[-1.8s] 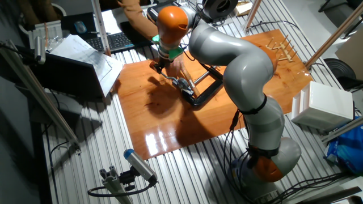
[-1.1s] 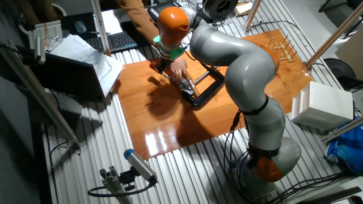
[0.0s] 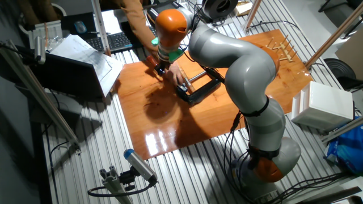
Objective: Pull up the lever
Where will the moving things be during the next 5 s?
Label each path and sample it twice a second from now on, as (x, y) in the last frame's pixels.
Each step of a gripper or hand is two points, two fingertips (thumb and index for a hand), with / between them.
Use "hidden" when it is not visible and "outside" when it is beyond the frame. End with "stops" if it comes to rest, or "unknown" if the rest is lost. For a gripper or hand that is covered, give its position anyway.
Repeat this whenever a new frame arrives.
human hand: (181, 81)/(176, 86) (174, 60)/(179, 65) (164, 61)/(163, 66) (157, 62)/(150, 67) (157, 62)/(150, 67) (157, 62)/(151, 68) (157, 62)/(152, 69) (160, 62)/(157, 68) (166, 61)/(168, 66) (171, 61)/(177, 66) (174, 67)/(182, 71)

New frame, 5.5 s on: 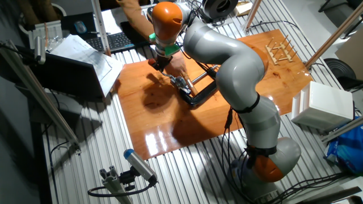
black lever press with red-brown handle: (195, 85) (195, 85) (194, 84) (190, 79) (184, 74) (183, 73) (185, 76) (190, 82) (192, 85) (192, 87) (193, 88)
claw hammer with wooden handle: (188, 83) (188, 83) (188, 83) (188, 83) (187, 83) (187, 83) (190, 86) (197, 91) (200, 94) (202, 95) (201, 98)
human hand: (178, 74)/(187, 77) (183, 79)/(184, 87) (186, 82)/(181, 92) (182, 79)/(177, 88) (176, 74)/(172, 82) (173, 69)/(172, 76) (175, 69)/(180, 73) (180, 74)/(190, 77) (183, 76)/(193, 79) (182, 81)/(191, 82) (183, 83)/(183, 88)

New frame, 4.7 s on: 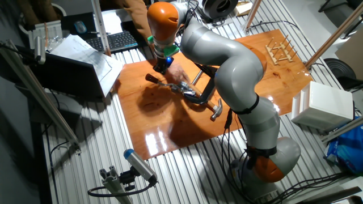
human hand: (181, 83)/(189, 83) (184, 83)/(179, 91) (164, 61)/(170, 66) (126, 20)/(133, 22) (99, 12)/(100, 17) (94, 14)/(94, 20) stops
gripper: (163, 73)/(163, 73) (163, 74)/(163, 74) (163, 75)/(163, 75) (159, 76)/(160, 76) (151, 80)/(157, 76) (147, 78)/(156, 72) (146, 81)/(154, 75) (147, 80)/(153, 76) (151, 76)/(155, 74) (151, 77)/(154, 76) (147, 79)/(154, 75)

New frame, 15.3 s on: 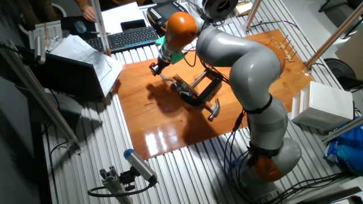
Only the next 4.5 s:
gripper: (154, 74)/(159, 72) (157, 74)/(161, 71) (158, 74)/(162, 71) (157, 73)/(163, 71) (156, 74)/(165, 70) (157, 73)/(166, 69) (157, 73)/(167, 70) (157, 73)/(166, 70) (154, 74)/(164, 69) (149, 75)/(161, 70)

